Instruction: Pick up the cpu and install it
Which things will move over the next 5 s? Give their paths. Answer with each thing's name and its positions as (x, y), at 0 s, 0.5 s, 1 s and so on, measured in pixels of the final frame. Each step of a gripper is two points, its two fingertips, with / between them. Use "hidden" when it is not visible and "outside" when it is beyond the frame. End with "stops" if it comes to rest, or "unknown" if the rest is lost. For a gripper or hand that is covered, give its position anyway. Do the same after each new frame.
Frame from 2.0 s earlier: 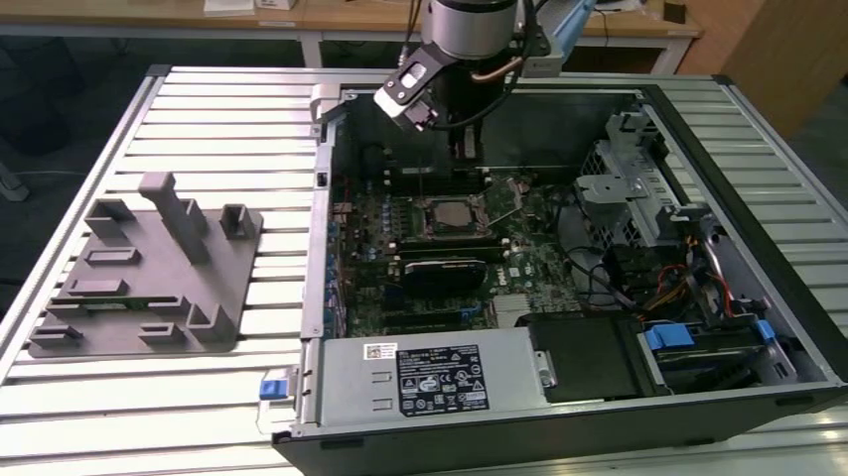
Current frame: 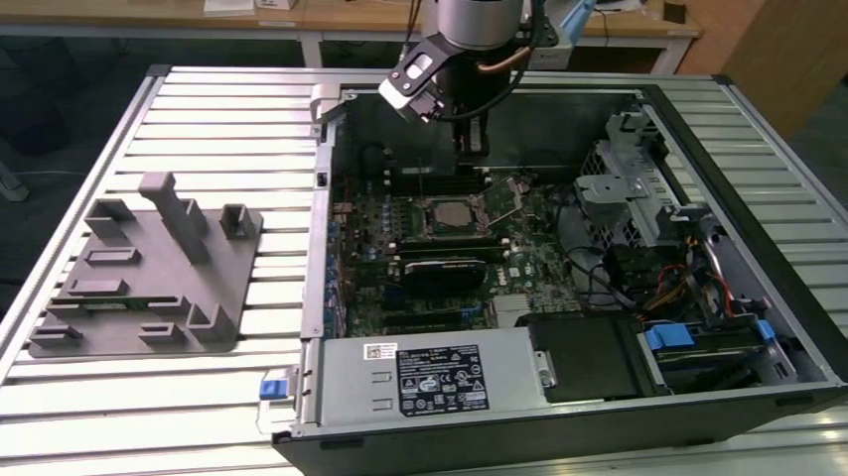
gripper: (463, 174)/(463, 173) (465, 174)/(465, 173) (467, 174)/(467, 173) (469, 174)/(469, 173) (471, 174)/(471, 173) (474, 174)/(474, 173) (476, 174)/(476, 173) (480, 174)/(480, 173) (484, 173)/(484, 173) (489, 173)/(489, 173) (496, 173)/(495, 173)

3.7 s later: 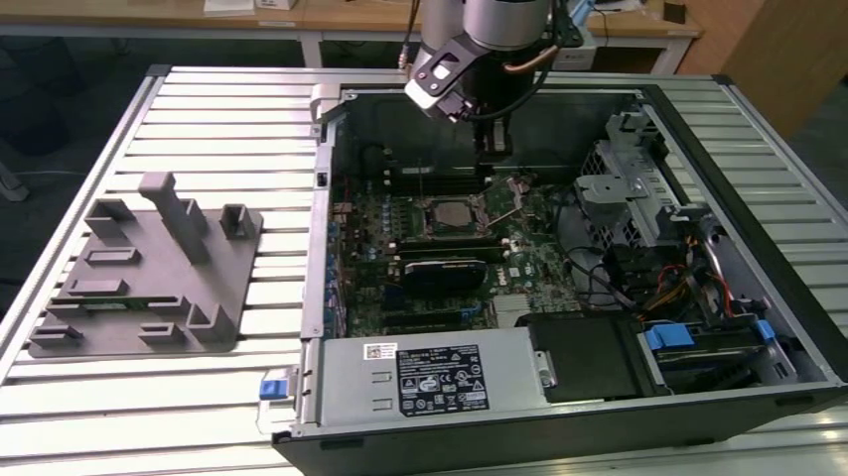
gripper: (482, 173)/(482, 173) (486, 173)/(486, 173) (492, 173)/(492, 173) (498, 173)/(498, 173) (503, 173)/(503, 173) (508, 173)/(508, 173) (515, 173)/(515, 173) (522, 173)/(522, 173) (528, 173)/(528, 173) stops

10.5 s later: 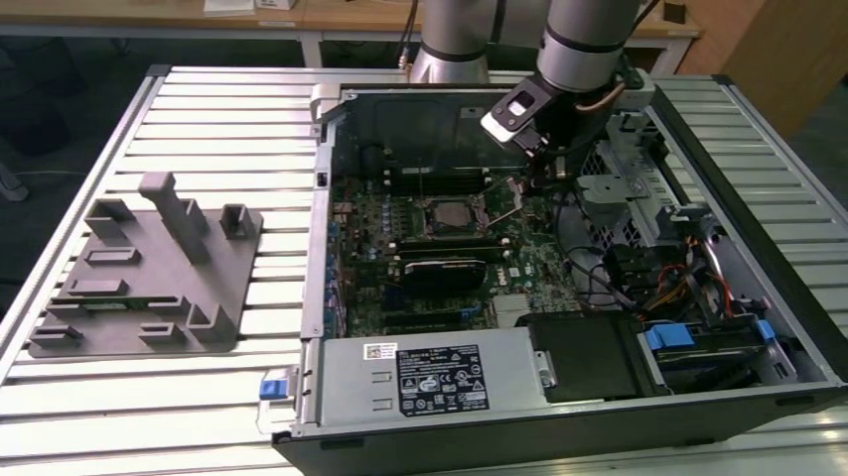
metal CPU socket lever: (507, 210) (506, 209) (502, 208) (498, 206) (493, 205) (487, 204) (483, 204) stops
gripper: (531, 194)/(531, 194) (525, 195)/(525, 195) (519, 195)/(519, 195) (510, 195)/(510, 195) (501, 195)/(501, 195) (494, 196)/(494, 195) stops

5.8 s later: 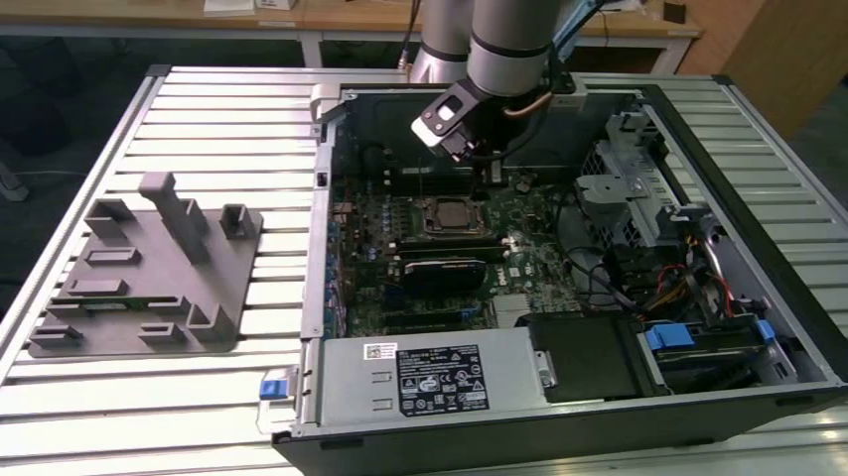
gripper: (478, 198)/(478, 198) (470, 199)/(470, 198) (465, 199)/(465, 199) (459, 200)/(459, 199) stops

